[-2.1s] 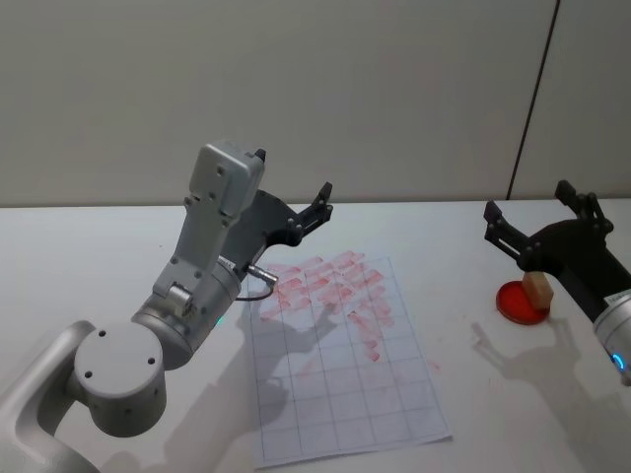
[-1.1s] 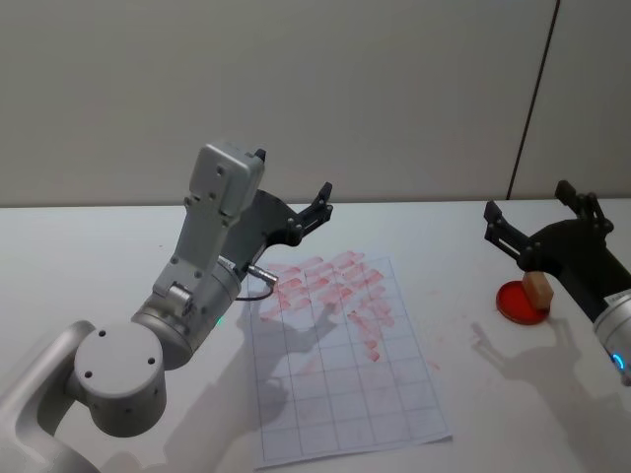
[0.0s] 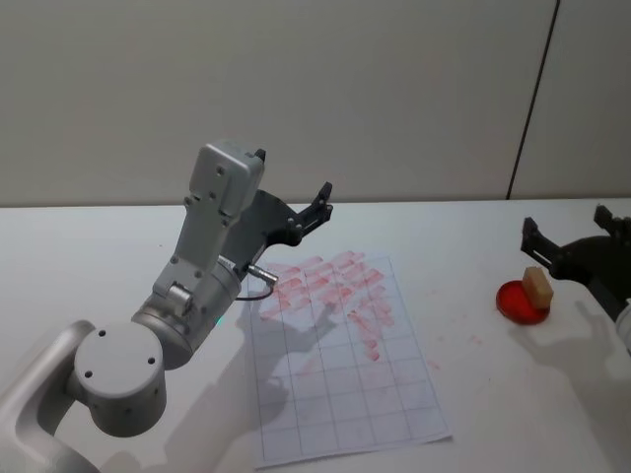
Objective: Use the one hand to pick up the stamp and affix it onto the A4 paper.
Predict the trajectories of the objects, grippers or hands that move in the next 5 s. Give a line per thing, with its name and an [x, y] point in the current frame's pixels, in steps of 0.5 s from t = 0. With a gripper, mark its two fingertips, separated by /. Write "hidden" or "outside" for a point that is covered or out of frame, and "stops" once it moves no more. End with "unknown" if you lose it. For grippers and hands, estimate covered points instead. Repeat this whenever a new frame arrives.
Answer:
wooden stamp: [537, 289] [537, 289] [537, 289] [537, 289] [537, 289] [533, 281] [524, 281] [525, 286] [527, 291] stops
robot's right gripper: [528, 228]/[595, 216] [535, 252]/[599, 241] [520, 272]/[581, 259] [520, 286]/[567, 276] [530, 287]/[549, 283] [528, 274]/[541, 271] [519, 280]/[532, 277] [522, 285]/[535, 282] [525, 288]/[538, 285] [523, 296]/[536, 293] [523, 303]/[535, 300]

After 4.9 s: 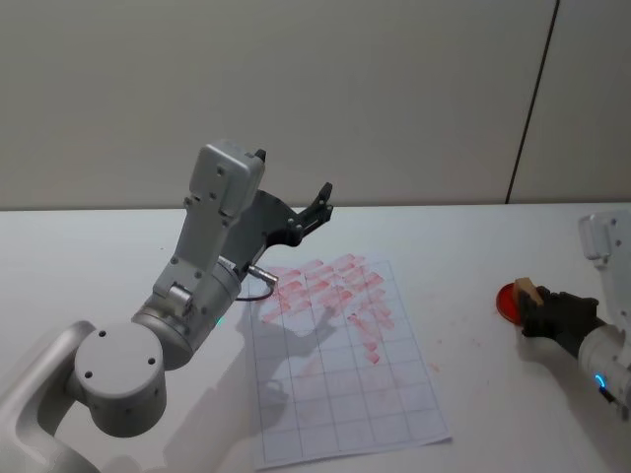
wooden stamp: [528, 299] [516, 278] [505, 258] [486, 249] [440, 286] [401, 320] [391, 340] [389, 339] [393, 321] [396, 303] [425, 285]
robot's right gripper: [523, 301]/[535, 299] [523, 305]/[536, 303] [521, 269]/[534, 266] [482, 247]/[495, 242] [428, 287]/[441, 281] [395, 325]/[407, 318] [386, 345]/[397, 339] [382, 356]/[393, 349] [372, 358]/[383, 350] [372, 338]/[383, 331] [409, 281]/[422, 276]

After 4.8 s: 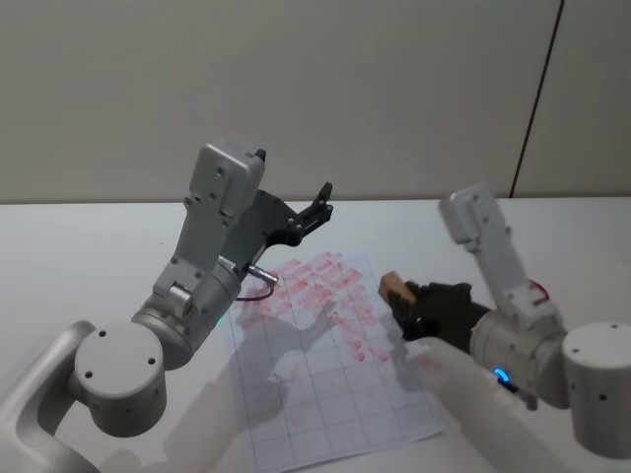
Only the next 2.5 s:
wooden stamp: [398, 293] [464, 275] [522, 263] [539, 277] [527, 283] [523, 286]
robot's right gripper: [392, 300]/[404, 294] [449, 264]/[462, 259] [521, 269]/[535, 265] [535, 280]/[548, 277] [516, 286]/[533, 283] [497, 273]/[540, 264]

